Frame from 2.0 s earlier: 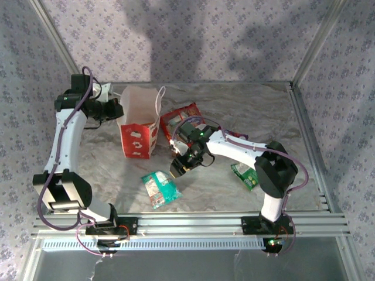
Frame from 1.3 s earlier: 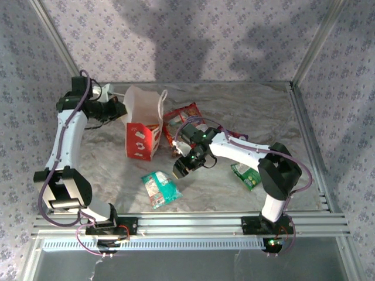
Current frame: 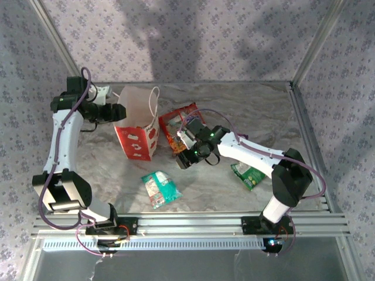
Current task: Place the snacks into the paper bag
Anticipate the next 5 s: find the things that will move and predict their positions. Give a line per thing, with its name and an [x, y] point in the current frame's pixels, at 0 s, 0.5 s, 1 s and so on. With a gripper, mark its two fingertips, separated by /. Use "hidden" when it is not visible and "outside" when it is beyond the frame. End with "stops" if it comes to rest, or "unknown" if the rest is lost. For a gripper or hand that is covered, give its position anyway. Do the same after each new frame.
red and white paper bag: [137, 122] [136, 122] [121, 122] [120, 122] [118, 121] [126, 118] [140, 116] [142, 120] [139, 123] stops
robot's left gripper: [114, 118]/[125, 115] [110, 115]/[124, 115] [109, 109]/[123, 110] [103, 110]/[117, 111] [101, 112]/[106, 112] [110, 110]/[110, 110] [126, 101]/[126, 101] [131, 116]/[131, 116] [120, 118]/[121, 118] [119, 121]/[125, 118] [117, 116]/[129, 113]
robot's right gripper: [181, 164]/[192, 157] [181, 164]/[192, 157] [181, 164]/[192, 157] [181, 164]/[192, 157] [182, 163]/[193, 156] [184, 164]/[195, 157] [189, 164]/[200, 158] [190, 164]/[201, 158] [187, 161]/[198, 156] stops

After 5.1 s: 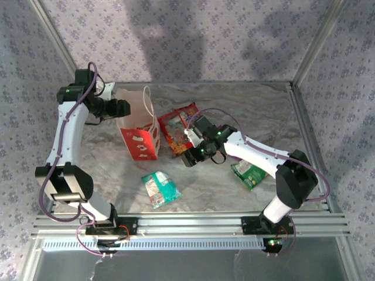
robot's left gripper: [117, 115]/[129, 113] [117, 113]/[131, 113] [126, 118]/[140, 121] [122, 118]/[138, 124] [118, 119]/[135, 125] [105, 110]/[124, 113] [108, 112]/[121, 112] [116, 115]/[120, 115] [120, 115]/[120, 115] stops
robot's right gripper: [186, 162]/[197, 156] [186, 163]/[197, 157] [186, 164]/[197, 158] [185, 164]/[196, 158] [185, 164]/[196, 158] [185, 164]/[196, 158] [185, 165]/[196, 158] [185, 165]/[196, 158] [182, 172]/[192, 165] [173, 187]/[182, 180] [171, 189]/[174, 186]

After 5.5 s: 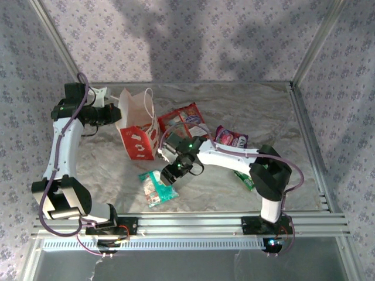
teal snack packet: [158, 188] [158, 188] [158, 188] [168, 181] [172, 156] [177, 130] [174, 101] [153, 81] [127, 85] [120, 84] [126, 88]
robot's right gripper: [166, 182]/[175, 175] [163, 190]/[174, 180] [165, 186]/[168, 183] [175, 180]/[176, 180] [179, 159]/[179, 159] [186, 133]/[186, 133] [188, 108]/[188, 108] [163, 88]/[163, 88] [135, 90]/[136, 90] [132, 89]/[132, 89] [136, 93]/[136, 93]

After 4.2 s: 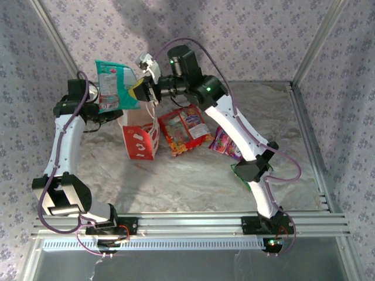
teal snack packet: [117, 86] [123, 83] [128, 92] [134, 102] [140, 111] [148, 124] stops
robot's right gripper: [130, 92]/[130, 91] [134, 89]/[134, 89] [139, 95]/[139, 95] [145, 104]/[145, 103] [150, 108]/[150, 108] [150, 110]/[156, 102] [148, 103]/[156, 94] [154, 105]/[165, 94] [186, 112]/[199, 103] [196, 115]/[209, 110] [195, 112]/[209, 109]

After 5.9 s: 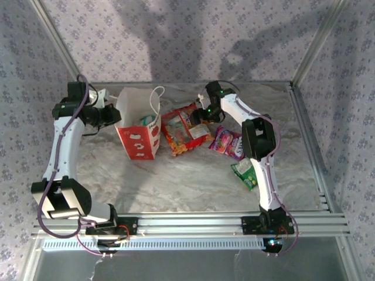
red and white paper bag: [138, 122] [138, 122] [139, 122] [139, 122] [139, 122] [142, 122] [147, 122] [148, 122] [145, 123] stops
large red snack packet: [185, 129] [185, 129] [184, 129] [184, 130] [184, 130] [190, 132] [202, 129] [206, 117] [200, 95] [191, 76] [172, 69]
robot's left gripper: [119, 119]/[120, 118] [119, 119]/[120, 118] [119, 119]/[121, 118] [119, 120]/[121, 119] [119, 120]/[121, 119] [123, 120]/[124, 119] [130, 118]/[131, 118] [131, 118]/[133, 117] [126, 119]/[131, 117] [120, 121]/[125, 119] [119, 120]/[124, 118]
robot's right gripper: [192, 124]/[205, 123] [190, 126]/[205, 125] [188, 129]/[201, 127] [190, 130]/[195, 130] [192, 130]/[193, 130] [197, 131]/[198, 130] [203, 123]/[204, 122] [209, 114]/[210, 114] [205, 90]/[205, 90] [198, 72]/[199, 72] [174, 63]/[175, 63]

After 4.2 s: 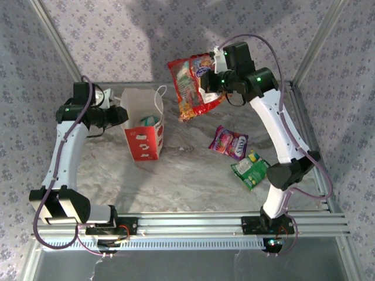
large red snack packet: [197, 85] [187, 69] [163, 70] [138, 70] [129, 77] [126, 85] [133, 92] [137, 96] [140, 96] [143, 97] [150, 99]
robot's right gripper: [201, 82]/[202, 82] [191, 68]/[192, 68] [159, 61]/[160, 61] [141, 68]/[142, 68] [132, 79]/[133, 79] [135, 87]/[136, 86] [140, 95]/[141, 94] [145, 99]/[146, 98] [149, 97]/[150, 97] [152, 99]/[153, 98] [154, 100]/[155, 99]

